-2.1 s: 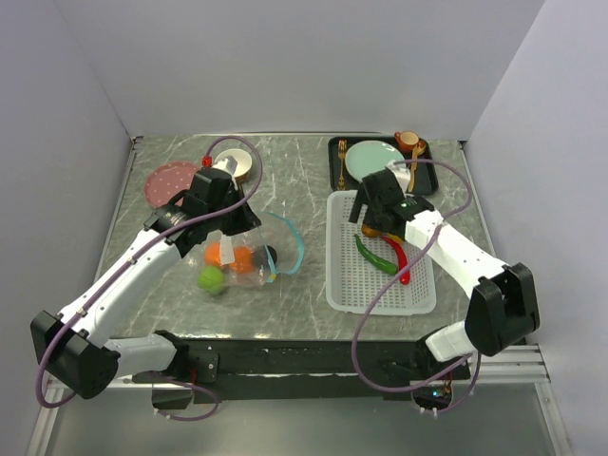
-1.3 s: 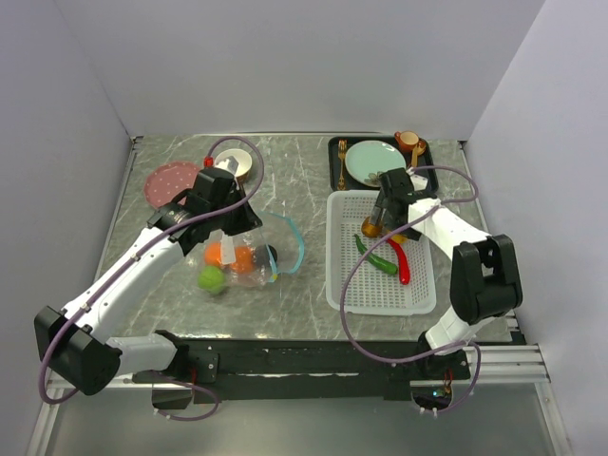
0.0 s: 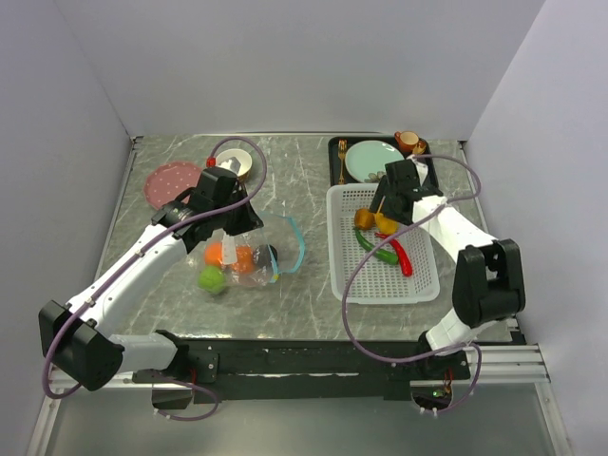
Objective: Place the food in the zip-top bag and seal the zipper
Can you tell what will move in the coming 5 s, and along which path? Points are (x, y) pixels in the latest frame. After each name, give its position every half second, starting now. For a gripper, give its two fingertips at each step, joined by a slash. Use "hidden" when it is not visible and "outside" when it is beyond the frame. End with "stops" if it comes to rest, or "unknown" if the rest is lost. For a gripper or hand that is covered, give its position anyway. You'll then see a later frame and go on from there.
yellow mango: (386, 222) (383, 224) (378, 230) (381, 231) (380, 230) (379, 230) (378, 229) (376, 228) (378, 229) stops
red chili pepper: (400, 253) (397, 254) (395, 257) (395, 257) (395, 257) (395, 257) (395, 257) (395, 257) (395, 257) (396, 259) (394, 267)
robot's right gripper: (378, 211)/(402, 220) (377, 213)/(396, 220) (368, 221)/(391, 230) (372, 223)/(396, 232) (372, 218)/(394, 226) (369, 218)/(392, 227) (371, 221)/(387, 227) (371, 221)/(388, 227) (373, 220)/(390, 227) (376, 225)/(394, 232) (374, 226)/(391, 233)

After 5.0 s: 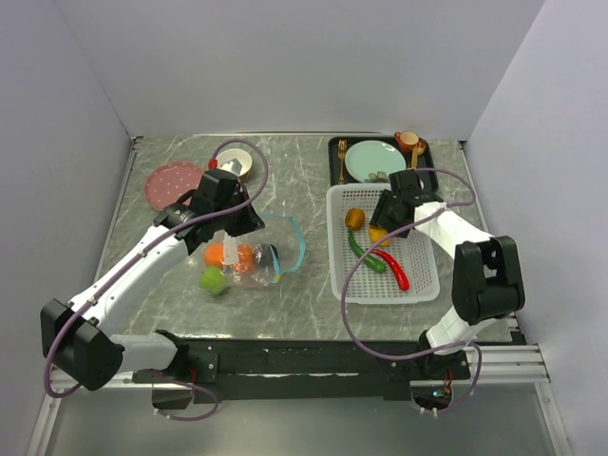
yellow mango: (379, 234) (369, 221) (340, 228) (302, 240) (290, 242) (280, 244) (272, 249) (261, 255) (254, 261) (242, 266) (243, 263)
robot's left gripper: (263, 224)/(263, 224) (264, 225)/(264, 225) (265, 225)/(265, 225) (265, 227)/(265, 227) (265, 228)/(265, 228) (265, 228)/(265, 228) (263, 226)/(263, 226) (260, 225)/(260, 225) (259, 224)/(259, 224) (257, 223)/(257, 223) (245, 216)/(245, 216)
robot's right gripper: (374, 226)/(391, 233) (364, 215)/(379, 224) (334, 224)/(349, 230) (297, 236)/(312, 239) (286, 238)/(302, 240) (271, 239)/(286, 242) (267, 247)/(281, 252) (255, 253)/(269, 255) (250, 260)/(269, 262) (258, 253)/(280, 255) (288, 224)/(315, 227)

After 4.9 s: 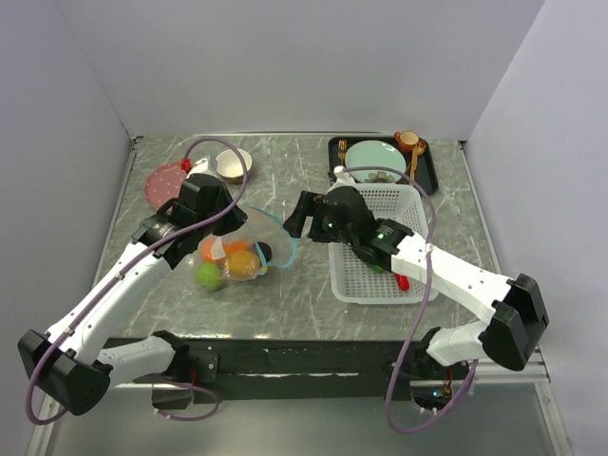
clear zip-top bag: (243, 247) (244, 247) (252, 248) stops
yellow mango: (243, 263) (243, 263) (245, 268) (249, 272) stops
green chili pepper: (364, 256) (364, 256) (364, 256) (364, 256) (364, 256) (364, 256) (364, 256) (365, 259) (363, 259) (355, 242) (352, 243)
round orange: (236, 252) (236, 252) (247, 251) stops
dark round fruit: (260, 253) (261, 252) (273, 254) stops
robot's left gripper: (245, 215)/(245, 215) (234, 214)/(234, 214) (253, 223)/(253, 223) (252, 222)/(252, 222) (252, 222)/(252, 222) (252, 222)/(252, 222) stops
robot's right gripper: (285, 224)/(312, 227) (337, 230)/(364, 240) (358, 225)/(385, 238) (358, 228)/(375, 237) (356, 217)/(371, 225) (358, 219)/(373, 227) (358, 249)/(375, 255) (360, 259)/(373, 262) (360, 258)/(367, 259) (349, 244)/(368, 249) (346, 254)/(358, 257)

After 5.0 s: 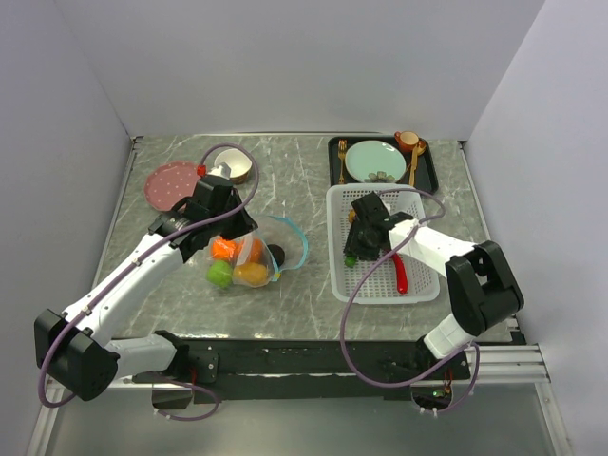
green chili pepper: (352, 243) (350, 241) (345, 231) (319, 239) (300, 264) (289, 264) (280, 249) (275, 251) (269, 253) (264, 254) (261, 257)
robot's right gripper: (346, 253)/(359, 257) (348, 253)/(354, 255) (343, 240)/(349, 241) (321, 250)/(326, 250) (306, 278)/(309, 276) (297, 277)/(300, 275) (287, 260)/(291, 258) (281, 253)/(286, 252) (272, 260)/(277, 259) (260, 257)/(275, 255) (277, 244)/(301, 241)

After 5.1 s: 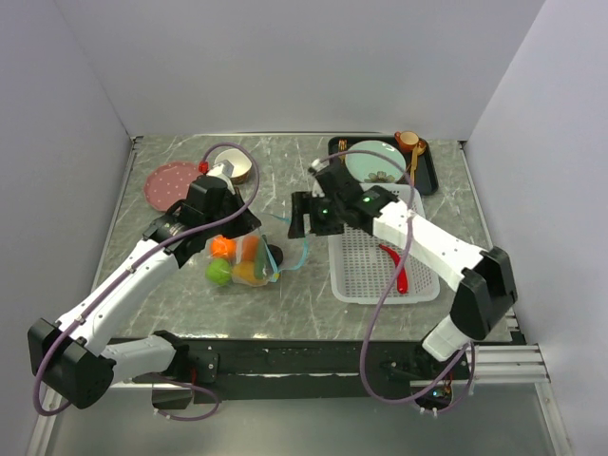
red chili pepper: (399, 267) (399, 267) (397, 266) (394, 265) (390, 263) (387, 262) (385, 262) (384, 261) (382, 261) (378, 260) (376, 258)
robot's right gripper: (289, 235)/(315, 233) (360, 242)/(389, 247) (392, 262)/(418, 274) (385, 262)/(407, 273) (377, 262)/(392, 270) (372, 257)/(394, 267) (369, 262)/(391, 268) (374, 266)/(390, 270) (368, 271)/(387, 274) (370, 260)/(382, 262) (366, 265)/(384, 268)

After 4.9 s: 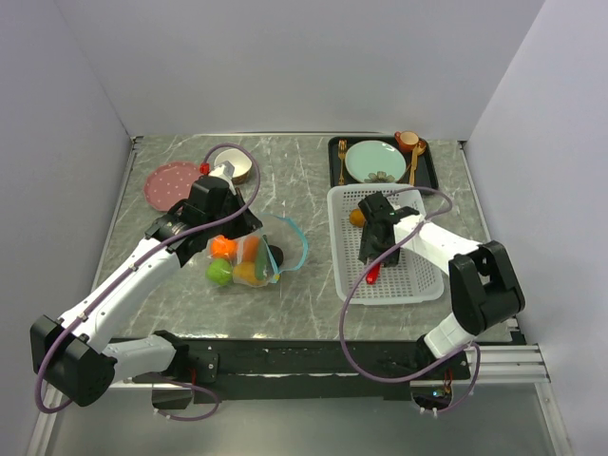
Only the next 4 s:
red chili pepper: (376, 258) (372, 258) (368, 242) (339, 239) (305, 249) (288, 240) (282, 238) (271, 242) (270, 243)
robot's right gripper: (366, 262)/(384, 265) (368, 273)/(376, 274) (369, 262)/(378, 263) (343, 256)/(351, 256) (309, 267)/(317, 265) (292, 257)/(300, 254) (285, 254)/(292, 252) (271, 258)/(279, 256) (261, 256)/(278, 253)

